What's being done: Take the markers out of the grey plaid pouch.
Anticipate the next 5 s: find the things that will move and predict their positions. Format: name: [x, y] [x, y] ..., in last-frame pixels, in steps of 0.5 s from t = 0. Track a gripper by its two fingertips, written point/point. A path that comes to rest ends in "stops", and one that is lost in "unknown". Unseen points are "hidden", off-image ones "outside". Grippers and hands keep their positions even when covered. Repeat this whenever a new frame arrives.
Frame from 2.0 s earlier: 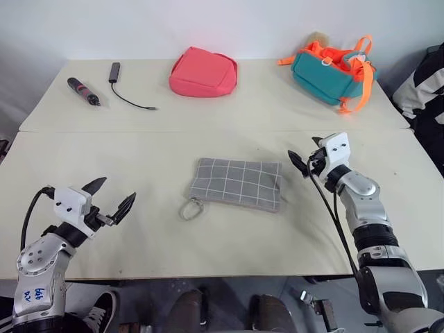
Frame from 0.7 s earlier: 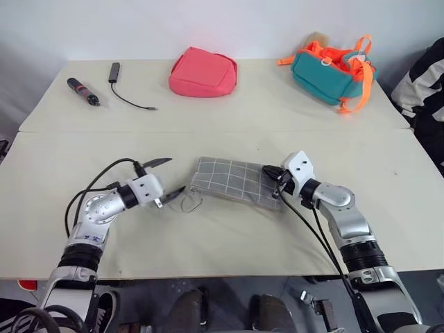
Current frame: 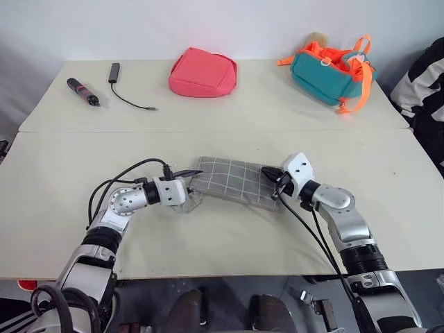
grey plaid pouch: [236, 182] [236, 178] [236, 175] [233, 171] [231, 169] [230, 174] [216, 161] [229, 162] [230, 166] [232, 171] [227, 173]
left gripper: [203, 171]/[198, 186] [204, 173]/[199, 180] [202, 174]/[198, 179] [201, 169]/[201, 179] [201, 168]/[204, 182] [205, 177]/[203, 182] [194, 167]/[192, 172] [207, 173]/[205, 178] [209, 178]/[206, 182] [211, 182]/[207, 187] [200, 183]/[197, 188]
right gripper: [262, 167]/[262, 172] [257, 165]/[254, 180] [249, 164]/[244, 191] [244, 165]/[245, 183] [243, 168]/[247, 176] [244, 173]/[248, 179] [257, 145]/[247, 169] [228, 194]/[218, 214] [232, 189]/[226, 202] [236, 185]/[234, 190] [259, 176]/[257, 187]

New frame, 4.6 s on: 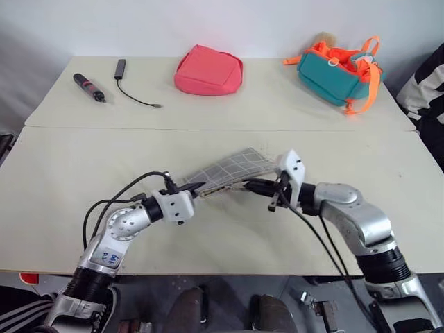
grey plaid pouch: [231, 172] [226, 173] [220, 173] [225, 173] [229, 175] [230, 176] [236, 175] [242, 173] [245, 174] stops
left gripper: [206, 182]/[203, 187] [198, 183]/[196, 188] [191, 184]/[189, 189] [192, 179]/[191, 184] [196, 177]/[195, 182] [198, 176]/[197, 182] [206, 175]/[206, 182] [213, 176]/[214, 183] [216, 179]/[218, 185] [219, 183]/[221, 189] [220, 185]/[223, 190]
right gripper: [243, 180]/[243, 185] [263, 175]/[260, 187] [283, 170]/[278, 188] [247, 174]/[246, 180] [235, 177]/[235, 181] [229, 179]/[229, 183] [228, 175]/[228, 180] [234, 168]/[232, 182] [236, 167]/[233, 185] [233, 170]/[233, 187] [233, 172]/[234, 187]

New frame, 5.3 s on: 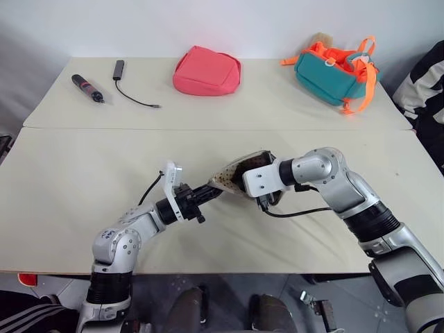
grey plaid pouch: [246, 177] [234, 171] [215, 154] [208, 146] [211, 146] [222, 153] [235, 165] [237, 167] [238, 166] [238, 165] [241, 169]
green-capped highlighter: hidden [244, 176] [274, 146] [287, 154] [286, 167] hidden hidden hidden hidden hidden hidden
red-capped black marker: hidden hidden [199, 151] [203, 149] [209, 148] hidden hidden hidden hidden hidden hidden
left gripper: [220, 184]/[223, 189] [205, 175]/[208, 179] [183, 162]/[186, 166] [177, 155]/[179, 159] [180, 155]/[183, 159] [193, 161]/[196, 164] [203, 172]/[207, 177] [210, 175]/[213, 181] [210, 175]/[214, 181] [211, 176]/[215, 180] [216, 180]/[220, 185]
right gripper: [234, 173]/[235, 187] [237, 168]/[239, 178] [270, 132]/[263, 146] [283, 143]/[277, 154] [278, 149]/[271, 168] [237, 149]/[235, 158] [219, 162]/[222, 170] [221, 166]/[223, 176] [224, 165]/[224, 176] [227, 163]/[225, 176] [230, 168]/[230, 180]

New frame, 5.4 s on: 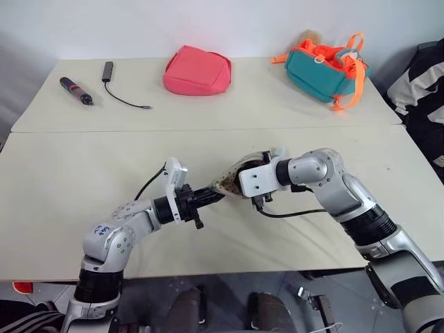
grey plaid pouch: [246, 176] [244, 189] [243, 194] [242, 192] [238, 189] [234, 183] [227, 175] [205, 155] [187, 143] [188, 148] [187, 151]
red-capped black marker: hidden hidden hidden hidden hidden hidden [237, 174] [230, 149] [248, 133] [279, 154] [302, 171]
left gripper: [222, 189]/[225, 194] [221, 199]/[224, 203] [218, 201]/[220, 204] [215, 199]/[217, 203] [211, 193]/[213, 197] [207, 183]/[210, 187] [199, 177]/[202, 180] [180, 163]/[182, 166] [160, 152]/[164, 159] [158, 155]/[168, 172] [153, 158]/[168, 180]
right gripper: [234, 175]/[234, 187] [234, 186]/[237, 198] [230, 189]/[234, 202] [225, 189]/[229, 200] [224, 186]/[226, 194] [225, 180]/[225, 186] [235, 174]/[235, 181] [237, 148]/[236, 157] [256, 133]/[252, 145] [284, 150]/[277, 160] [308, 151]/[288, 164]

